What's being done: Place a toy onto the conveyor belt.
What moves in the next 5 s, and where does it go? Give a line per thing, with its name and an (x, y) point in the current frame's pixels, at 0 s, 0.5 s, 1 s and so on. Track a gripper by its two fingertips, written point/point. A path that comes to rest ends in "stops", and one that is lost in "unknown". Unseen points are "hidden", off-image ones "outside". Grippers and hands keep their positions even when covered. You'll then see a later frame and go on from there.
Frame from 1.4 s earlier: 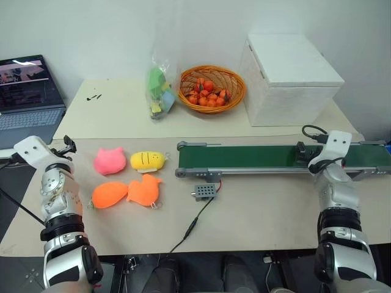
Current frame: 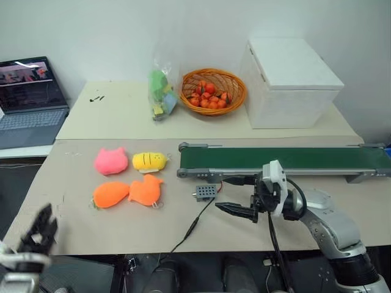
orange carrot plush toy: (112, 193) (113, 192) (114, 191) (114, 188) (114, 185) (114, 183) (106, 161) (165, 119) (189, 136) (197, 151) (217, 152)
left gripper: (50, 203)/(56, 218) (87, 210)/(95, 222) (102, 195)/(110, 206) (105, 185)/(113, 196) (106, 185)/(112, 194) (108, 185)/(111, 192) (103, 163)/(114, 171) (163, 126)/(165, 133) (186, 140)/(184, 145) (191, 149)/(187, 156) (177, 143)/(179, 157)
right gripper: (222, 179)/(215, 204) (223, 178)/(215, 202) (224, 177)/(216, 201) (225, 176)/(217, 199) (226, 175)/(218, 198) (227, 173)/(219, 196) (227, 174)/(219, 196) (226, 172)/(217, 193) (232, 167)/(222, 189) (234, 165)/(224, 187) (234, 165)/(224, 187)

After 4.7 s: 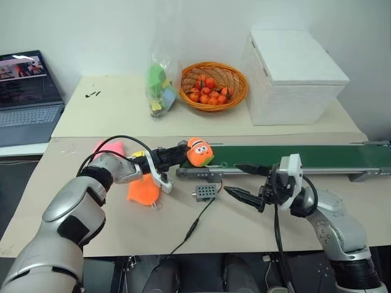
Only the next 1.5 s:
orange carrot plush toy: (199, 152) (229, 151) (259, 150) (291, 150)
left gripper: (191, 147)/(188, 156) (167, 140)/(173, 157) (178, 149)/(184, 166) (187, 147)/(192, 165)

